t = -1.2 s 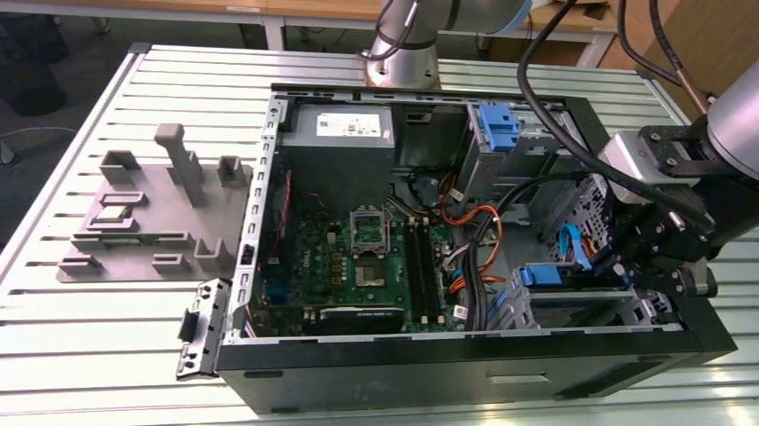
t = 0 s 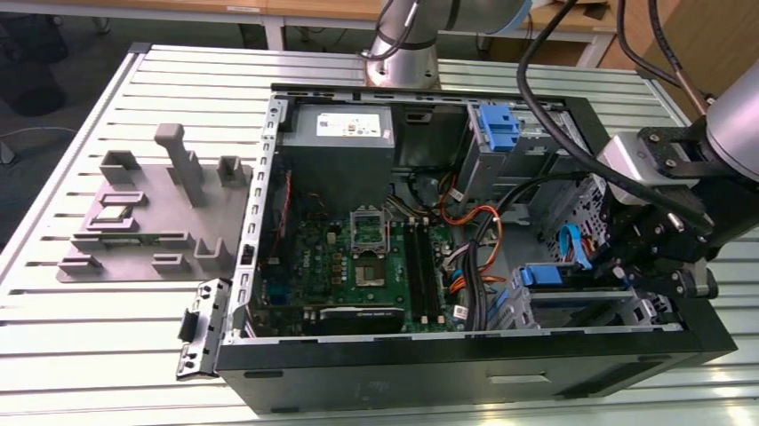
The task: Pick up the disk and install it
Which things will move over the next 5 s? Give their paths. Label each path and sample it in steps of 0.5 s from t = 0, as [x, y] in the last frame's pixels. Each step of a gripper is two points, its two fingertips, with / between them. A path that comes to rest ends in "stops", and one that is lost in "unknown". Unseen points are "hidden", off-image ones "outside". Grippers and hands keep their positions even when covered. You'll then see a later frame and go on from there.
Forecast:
gripper: [598, 261]/[603, 274] [602, 257]/[608, 270] [605, 254]/[611, 267] [605, 254]/[611, 266] [604, 251]/[609, 264] [604, 250]/[609, 263] stops

